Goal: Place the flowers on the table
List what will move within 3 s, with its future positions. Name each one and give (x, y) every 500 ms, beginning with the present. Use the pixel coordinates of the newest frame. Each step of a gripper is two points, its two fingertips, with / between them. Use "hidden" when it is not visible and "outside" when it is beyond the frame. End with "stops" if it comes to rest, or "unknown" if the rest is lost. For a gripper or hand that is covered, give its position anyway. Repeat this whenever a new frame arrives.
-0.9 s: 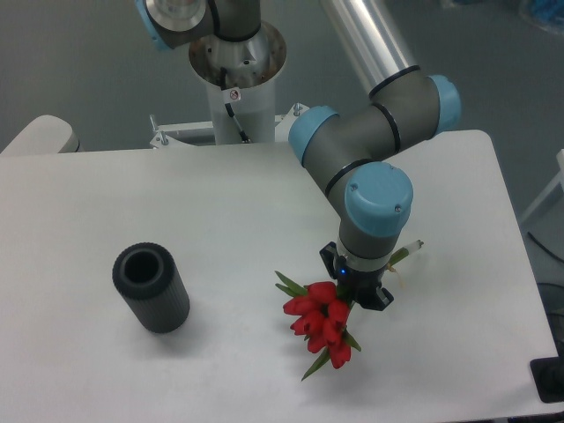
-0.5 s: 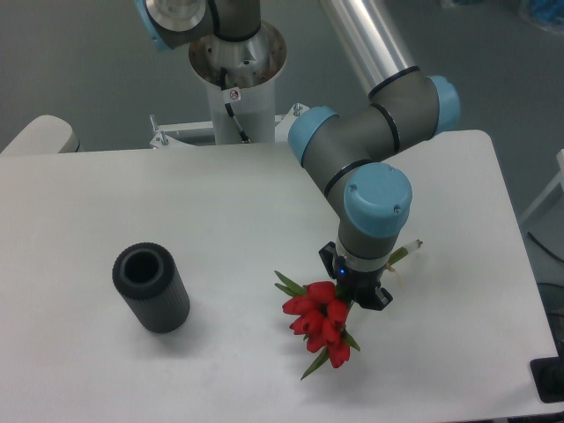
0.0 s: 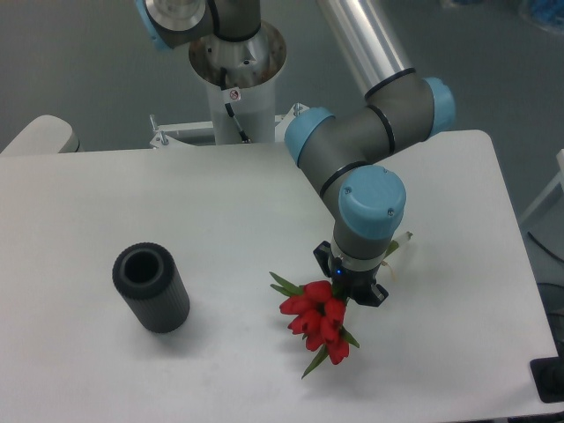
red tulip bouquet: (337, 305) (343, 314) (350, 314) (358, 315) (360, 319) stops
gripper: (346, 295)/(340, 289) (348, 305)/(344, 301) (363, 304)/(358, 302) (374, 304)/(355, 295) (390, 304)/(345, 281) (398, 305)/(357, 273) (396, 304)/(360, 268)

